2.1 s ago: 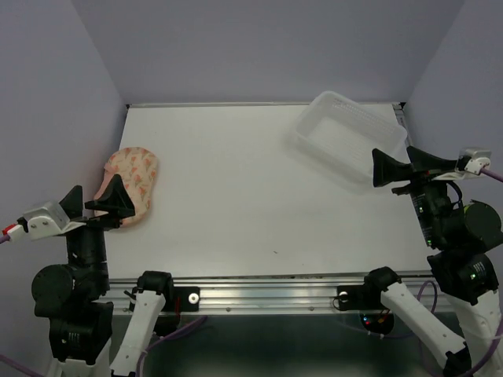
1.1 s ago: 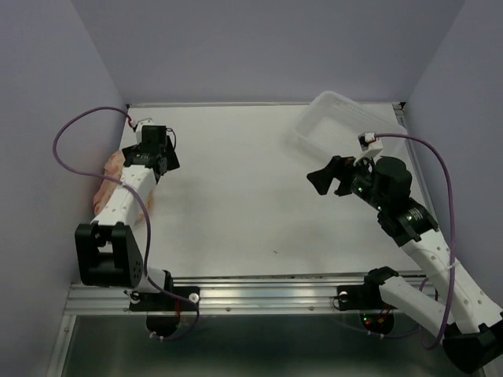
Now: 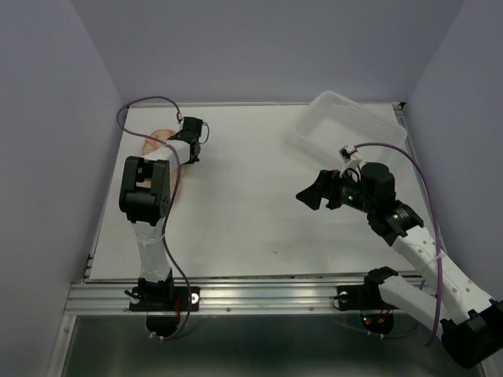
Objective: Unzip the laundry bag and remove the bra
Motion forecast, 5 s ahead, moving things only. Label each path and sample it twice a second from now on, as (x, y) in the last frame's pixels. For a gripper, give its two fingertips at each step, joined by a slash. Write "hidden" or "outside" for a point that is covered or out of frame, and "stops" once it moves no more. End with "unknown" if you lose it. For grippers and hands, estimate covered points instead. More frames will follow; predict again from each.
peach floral laundry bag: (161, 168) (214, 180) (225, 182) (225, 182) (208, 196) (191, 210) (191, 210) (194, 208) (208, 198) (211, 200) (212, 200)
robot's left gripper: (183, 162)/(184, 162) (229, 180)/(250, 185) (214, 167)/(238, 163) (244, 162)/(264, 161) (214, 192)/(237, 191) (222, 169)/(243, 165) (214, 177)/(231, 174) (223, 179)/(223, 179) (241, 167)/(241, 167) (247, 171)/(247, 171) (249, 170)/(249, 170)
robot's right gripper: (296, 195)/(313, 191) (297, 194)/(315, 190) (291, 197)/(310, 194) (291, 195)/(309, 193) (288, 194)/(306, 192) (289, 196)/(306, 193) (290, 198)/(307, 194) (288, 203)/(304, 199) (271, 213)/(282, 204) (257, 208)/(262, 205) (248, 205)/(251, 205)

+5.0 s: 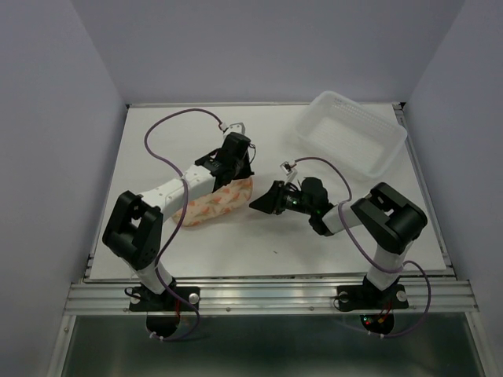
peach floral laundry bag: (212, 200) (213, 200) (214, 200) (215, 201) (214, 210) (216, 207) (213, 207) (214, 204) (229, 193) (242, 180) (265, 170)
robot's left gripper: (249, 170)/(249, 170) (249, 172)/(249, 172) (251, 173)/(251, 173) (251, 174)/(251, 174) (239, 176)/(249, 176) (221, 179)/(245, 181) (232, 204)/(249, 208) (240, 206)/(240, 206) (249, 202)/(249, 202) (234, 188)/(246, 189) (239, 185)/(263, 192)
robot's right gripper: (248, 205)/(251, 205) (246, 205)/(248, 205) (246, 204)/(247, 204) (246, 204)/(246, 204) (251, 202)/(251, 202) (251, 197)/(251, 197) (251, 197)/(251, 197) (252, 195)/(252, 195) (276, 176)/(276, 176) (287, 175)/(287, 175) (279, 195)/(279, 195)

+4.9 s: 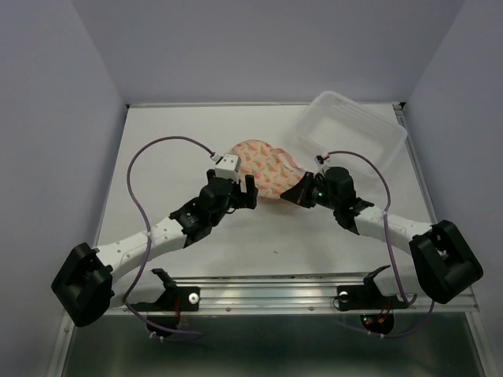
peach floral laundry bag: (266, 170) (263, 170) (263, 169) (263, 169) (268, 168) (265, 173) (255, 174) (248, 174) (248, 174) (251, 173) (226, 184)
robot's left gripper: (233, 184)/(257, 189) (250, 186)/(271, 196) (254, 188)/(271, 204) (262, 193)/(265, 197) (263, 192)/(264, 193) (255, 188)/(257, 189) (246, 183)/(269, 199) (254, 183)/(274, 200) (268, 191)/(268, 191) (260, 193)/(260, 193) (248, 202)/(248, 202)
robot's right gripper: (280, 195)/(280, 195) (279, 193)/(279, 193) (277, 193)/(277, 193) (275, 193)/(275, 193) (285, 181)/(285, 181) (304, 172)/(304, 172) (287, 179)/(287, 179) (275, 185)/(275, 185) (274, 184)/(274, 184) (288, 172)/(288, 172) (305, 162)/(305, 162)

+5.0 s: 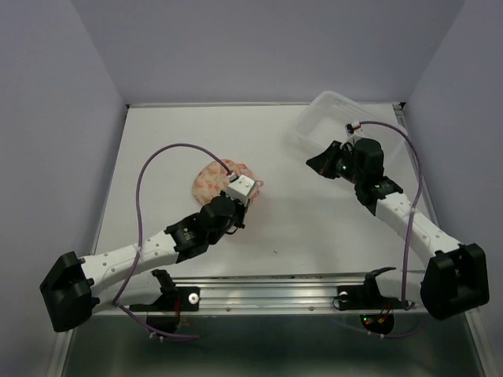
peach floral laundry bag: (226, 184) (229, 185) (230, 185) (230, 185) (231, 185) (233, 185) (240, 184) (254, 184) (253, 186) (252, 185) (255, 184)
robot's left gripper: (248, 202)/(248, 202) (251, 207)/(251, 207) (251, 207)/(251, 207) (251, 206)/(251, 206) (251, 207)/(251, 207) (252, 207)/(252, 207) (253, 207)/(253, 207) (253, 207)/(253, 207) (243, 199)/(266, 213) (248, 201)/(270, 217) (260, 208)/(260, 208)
robot's right gripper: (305, 162)/(305, 162) (269, 193)/(276, 190) (265, 204)/(271, 201) (259, 199)/(264, 198) (258, 198)/(260, 198) (260, 196)/(261, 196) (268, 197)/(268, 197) (286, 189)/(286, 189) (272, 198)/(272, 198) (264, 197)/(264, 197) (268, 193)/(268, 193)

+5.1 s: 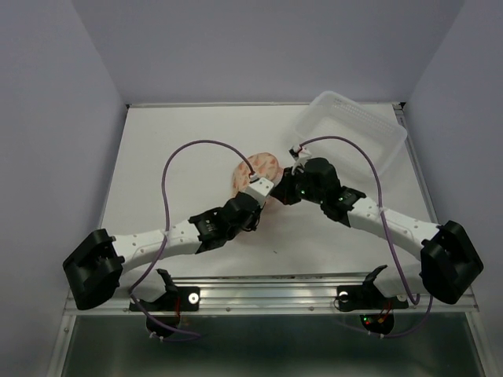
peach floral laundry bag: (256, 184) (267, 188) (253, 196) (234, 209) (234, 207) (237, 203) (245, 179) (268, 169) (272, 169) (271, 170) (259, 171)
robot's left gripper: (258, 209)/(258, 209) (254, 208)/(255, 209) (234, 201)/(259, 212) (249, 196)/(271, 210) (261, 202)/(261, 202) (261, 201)/(261, 201) (239, 182)/(251, 188) (237, 181)/(260, 196) (254, 185)/(269, 207) (264, 197)/(266, 200) (259, 198)/(260, 200)
robot's right gripper: (271, 191)/(271, 191) (300, 166)/(300, 166) (283, 185)/(283, 185) (271, 194)/(271, 194) (271, 194)/(271, 194) (296, 175)/(296, 175) (294, 180)/(294, 180) (276, 202)/(276, 202) (274, 200)/(274, 200) (275, 199)/(275, 199) (283, 190)/(283, 190)

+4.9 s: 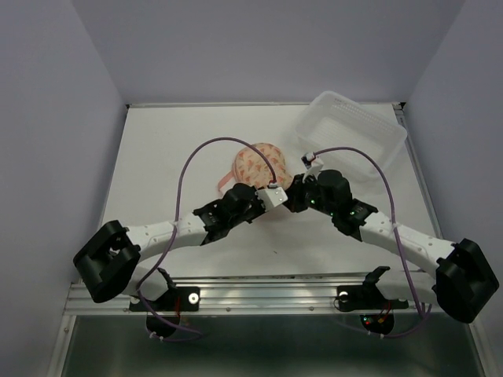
peach floral laundry bag: (259, 170) (259, 174) (245, 177) (252, 180) (258, 190) stops
robot's left gripper: (260, 198)/(262, 201) (260, 193)/(262, 196) (253, 201)/(255, 204) (237, 191)/(258, 208) (210, 168)/(237, 170) (187, 164)/(212, 159) (158, 172)/(185, 165) stops
robot's right gripper: (277, 195)/(277, 195) (304, 179)/(304, 179) (293, 190)/(293, 190) (287, 211)/(287, 211) (288, 220)/(291, 220) (275, 191)/(298, 185) (231, 213)/(245, 201) (234, 212)/(242, 204) (235, 205)/(242, 199) (236, 205)/(243, 199) (238, 207)/(242, 204)

